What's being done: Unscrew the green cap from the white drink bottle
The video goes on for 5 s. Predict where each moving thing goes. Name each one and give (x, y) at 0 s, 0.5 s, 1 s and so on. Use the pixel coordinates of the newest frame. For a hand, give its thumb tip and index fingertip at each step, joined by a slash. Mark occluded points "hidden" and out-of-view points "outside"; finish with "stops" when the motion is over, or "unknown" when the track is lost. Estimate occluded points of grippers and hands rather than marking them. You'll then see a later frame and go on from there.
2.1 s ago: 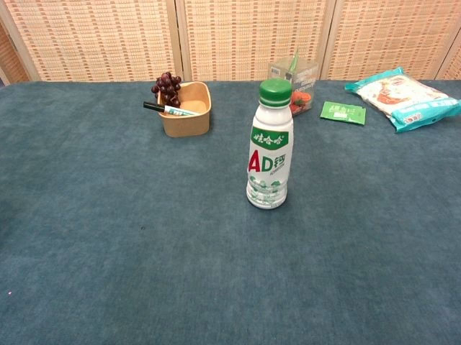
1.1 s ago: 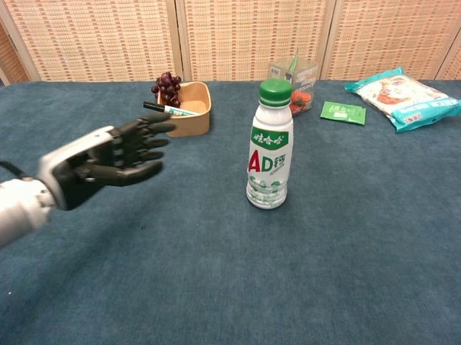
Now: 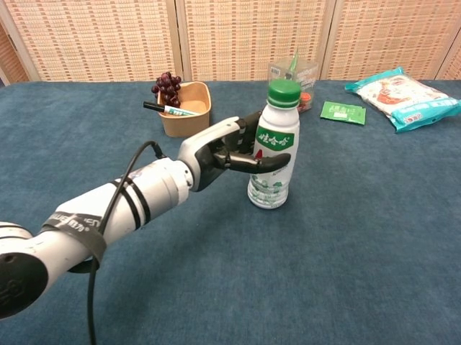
white drink bottle: (275, 152) (282, 152) (269, 151) (258, 161) (261, 163) (263, 164) stops
green bottle cap: (285, 91) (299, 95) (275, 88) (265, 98) (270, 101) (274, 101) (281, 103) (287, 103) (285, 104) (283, 105) (281, 105)
left robot hand: (289, 157)/(283, 112) (300, 159)/(294, 119) (286, 151)/(278, 121) (277, 162)/(269, 132) (280, 164)/(271, 136) (284, 167)/(274, 138) (289, 171)/(278, 141) (290, 172)/(280, 142) stops
right robot hand: outside outside outside (445, 90)/(407, 47) (373, 122)/(317, 80) (346, 133)/(294, 91) (330, 137)/(277, 92) (326, 137)/(266, 91) (342, 127)/(284, 74) (333, 142)/(273, 90) (318, 115)/(272, 73)

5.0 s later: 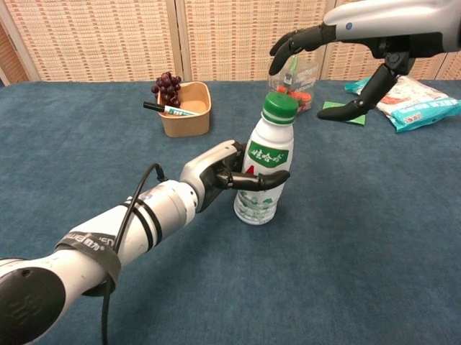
white drink bottle: (267, 165) (268, 166) (268, 165) (267, 165) (252, 155) (243, 146) (245, 154) (240, 149) (235, 155) stops
green bottle cap: (281, 105) (285, 106) (285, 105) (282, 103) (348, 92) (412, 146) (386, 189) (364, 168) stops
left robot hand: (288, 175)/(278, 144) (290, 175)/(279, 144) (290, 175)/(279, 144) (288, 175)/(278, 144) (274, 164)/(268, 140) (263, 157)/(267, 136) (265, 167)/(267, 138) (259, 160)/(253, 134) (250, 170)/(245, 138) (227, 176)/(229, 128) (159, 184)/(176, 130)
right robot hand: (318, 115)/(272, 73) (308, 112)/(273, 90) (297, 116)/(268, 98) (293, 114)/(267, 96) (359, 104)/(331, 85) (429, 150)/(399, 131) (426, 177)/(390, 151) (436, 169)/(382, 120) (442, 160)/(384, 108) (445, 162)/(386, 110) (455, 146)/(409, 93)

